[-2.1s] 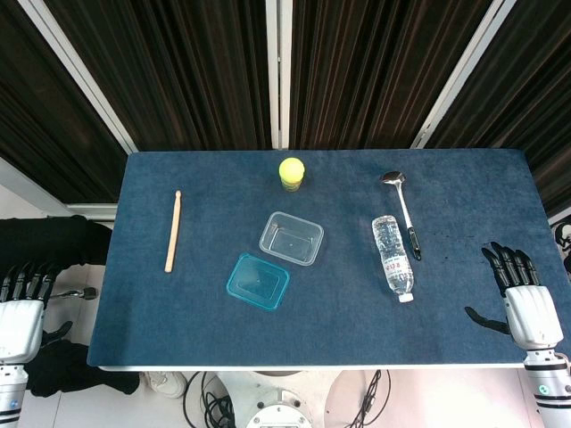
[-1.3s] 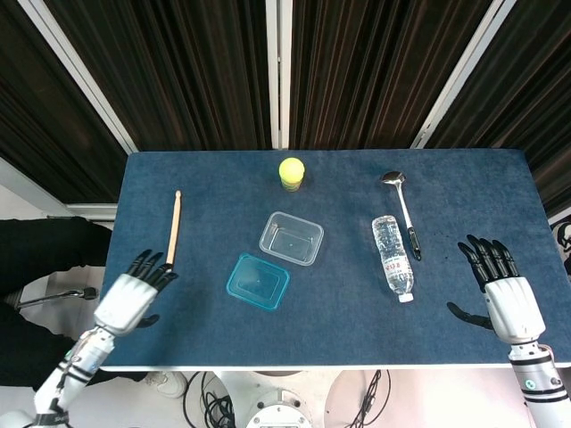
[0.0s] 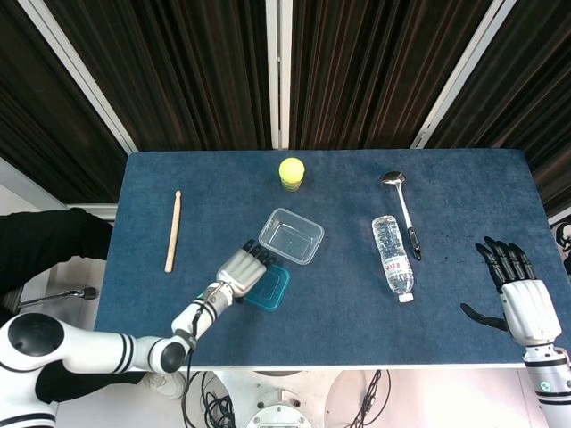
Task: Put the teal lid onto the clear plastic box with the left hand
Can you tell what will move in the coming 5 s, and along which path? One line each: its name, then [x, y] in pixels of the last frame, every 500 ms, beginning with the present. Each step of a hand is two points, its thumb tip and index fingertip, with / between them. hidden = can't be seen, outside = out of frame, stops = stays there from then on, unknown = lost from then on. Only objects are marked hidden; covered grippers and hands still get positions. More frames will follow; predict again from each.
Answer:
teal lid: [258, 282] [258, 283] [266, 266] [282, 248] [299, 236] stops
left robot hand: [244, 300]/[276, 259] [246, 300]/[274, 264] [251, 282]/[281, 244] [269, 260]/[300, 227] [292, 243]/[320, 218] [291, 243]/[318, 217] [288, 243]/[314, 216] [290, 245]/[315, 218] [291, 246]/[316, 217] [291, 247]/[317, 214] [281, 259]/[314, 218]
right robot hand: [460, 304]/[476, 243] [463, 305]/[479, 244] [464, 305]/[481, 244] [468, 304]/[486, 243] [473, 301]/[492, 241] [474, 301]/[494, 241] [474, 302]/[496, 241] [477, 304]/[498, 243] [479, 304]/[501, 244] stops

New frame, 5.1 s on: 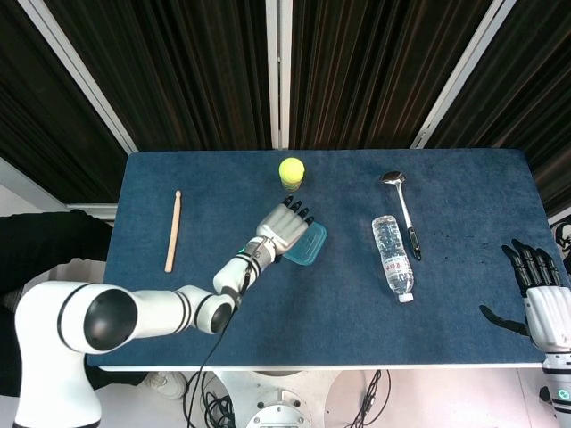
left robot hand: [279, 261]/[313, 218] [274, 272]/[307, 232] [276, 273]/[310, 233] [279, 273]/[311, 232] [281, 274]/[314, 233] [278, 273]/[310, 232] [274, 272]/[306, 230] [274, 272]/[306, 229] [263, 271]/[294, 225] [251, 283]/[282, 239] [256, 281]/[286, 236]

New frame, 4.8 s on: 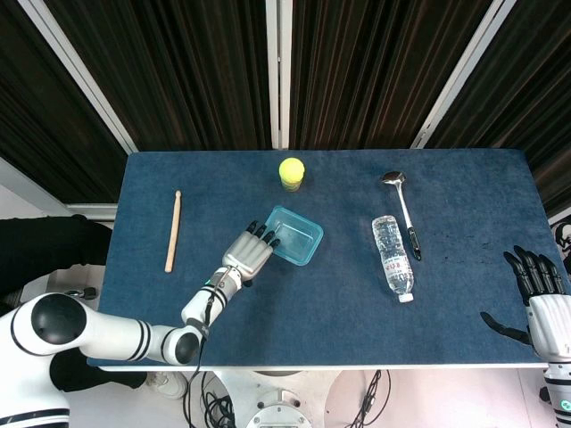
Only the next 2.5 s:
left robot hand: [250, 285]/[280, 241] [264, 276]/[295, 230] [264, 267]/[292, 222] [264, 270]/[292, 224] [250, 265]/[272, 216] [227, 253]/[243, 201]
right robot hand: [480, 312]/[503, 252] [483, 315]/[507, 254] [487, 316]/[513, 256] [487, 315]/[513, 255] [490, 315]/[517, 255] [493, 317]/[519, 256]

